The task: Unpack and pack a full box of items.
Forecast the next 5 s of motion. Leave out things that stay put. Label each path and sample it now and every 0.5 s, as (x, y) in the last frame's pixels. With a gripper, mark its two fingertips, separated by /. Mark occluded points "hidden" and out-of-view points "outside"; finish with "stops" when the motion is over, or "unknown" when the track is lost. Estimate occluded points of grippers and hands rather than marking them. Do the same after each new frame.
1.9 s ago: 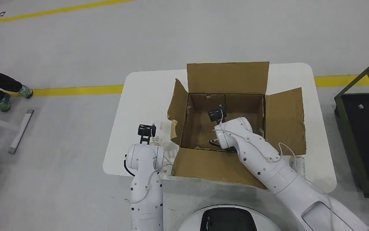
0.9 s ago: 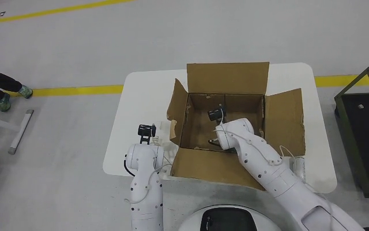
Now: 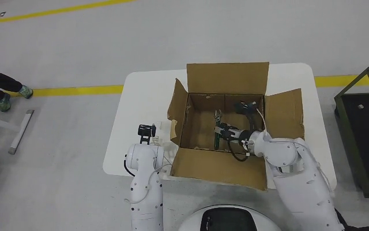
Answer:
green-handled adjustable wrench: (217, 129) (221, 118) (236, 115) (254, 113) (293, 96) (360, 111) (342, 139) (329, 149) (316, 158) (313, 160) (312, 161)
robot's right gripper: (215, 129)/(216, 129) (215, 123)/(216, 123) (246, 103)/(246, 103) (251, 111)/(251, 112) (290, 94)/(290, 94) outside (338, 139)/(339, 139) (320, 155)/(321, 155) (313, 160)/(314, 160) (308, 159)/(314, 159) (314, 149)/(329, 149)

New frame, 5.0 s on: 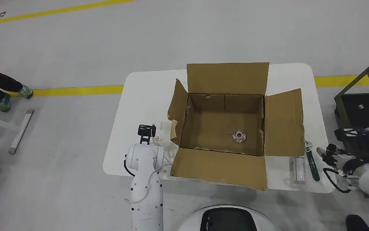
robot's right gripper: (314, 149)/(329, 149) (337, 94)/(337, 94) (238, 125)/(238, 125) (233, 123)/(233, 123) (233, 123)/(233, 123) (233, 123)/(233, 123) (218, 126)/(245, 112) (218, 139)/(244, 116) (218, 140)/(244, 117) (224, 143)/(247, 124) (225, 141)/(246, 124)

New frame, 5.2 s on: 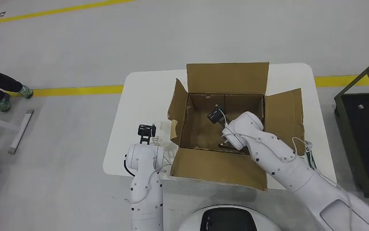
robot's right gripper: (226, 139)/(243, 124) (227, 139)/(240, 127) (231, 140)/(243, 129) (229, 139)/(239, 131) (222, 134)/(227, 130) (218, 135)/(226, 128) (218, 138)/(228, 129) (220, 133)/(224, 130) (217, 121)/(221, 120) (221, 122)/(224, 122) (220, 119)/(222, 118)

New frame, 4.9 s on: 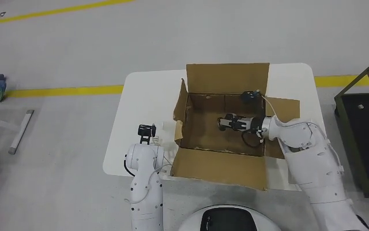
round metal flange: (221, 124) (251, 102) (269, 89) (283, 85) (313, 90) (325, 116) (320, 129) (316, 132) stops
robot's right gripper: (220, 121)/(223, 121) (238, 97)/(241, 96) (271, 88)/(271, 88) (277, 83)/(277, 82) (318, 85)/(323, 84) (325, 115)/(331, 113) (318, 128)/(323, 125) (314, 132)/(319, 129) (310, 133)/(317, 129) (308, 130)/(323, 123) (315, 100)/(347, 94)

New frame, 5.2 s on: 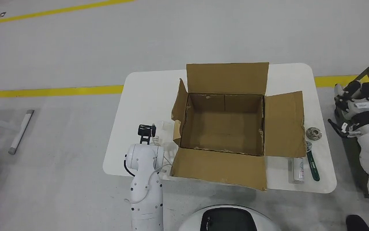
clear plastic bottle: (154, 156) (154, 156) (154, 156) (154, 156) (154, 156) (154, 156) (154, 156) (153, 156) (150, 153) (143, 127) (156, 96)
robot's left gripper: (131, 154)/(163, 158) (131, 154)/(163, 158) (131, 154)/(163, 158) (131, 151)/(163, 157) (134, 154)/(164, 157) (134, 152)/(164, 153) (135, 154)/(164, 155) (138, 158)/(164, 158) (145, 157)/(158, 157) (132, 131)/(149, 130) (153, 96)/(170, 96)
robot's right gripper: (332, 85)/(351, 83) (349, 80)/(349, 80) (340, 75)/(341, 75) (333, 76)/(333, 76) (330, 78)/(330, 78) (326, 79)/(327, 79) (327, 78)/(327, 78) (330, 76)/(331, 76) (331, 76)/(331, 76) (330, 70)/(330, 70) (317, 75)/(317, 75)

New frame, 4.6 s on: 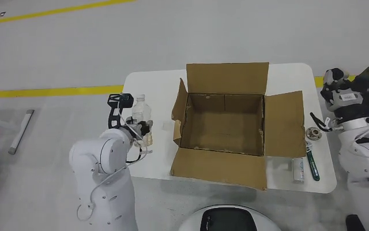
clear plastic bottle: (142, 121) (160, 90) (160, 90) (201, 98) (189, 98) (177, 98) (169, 100) (168, 103) (179, 106) (193, 108) (207, 111)
robot's left gripper: (135, 123)/(152, 123) (155, 91)/(172, 92) (156, 91)/(173, 92) (197, 100)/(213, 102) (185, 105)/(200, 105) (174, 101)/(188, 100) (164, 103)/(178, 101) (164, 106)/(178, 105) (167, 106)/(182, 104) (195, 106)/(211, 108) (202, 113)/(218, 116)
robot's right gripper: (326, 70)/(327, 70) (314, 77)/(315, 76) (307, 79)/(307, 79) (313, 78)/(313, 78) (316, 81)/(317, 81) (282, 95)/(282, 95) (277, 99)/(278, 98) (278, 98)/(278, 98) (280, 96)/(281, 96) (321, 72)/(321, 72) (329, 73)/(329, 73)

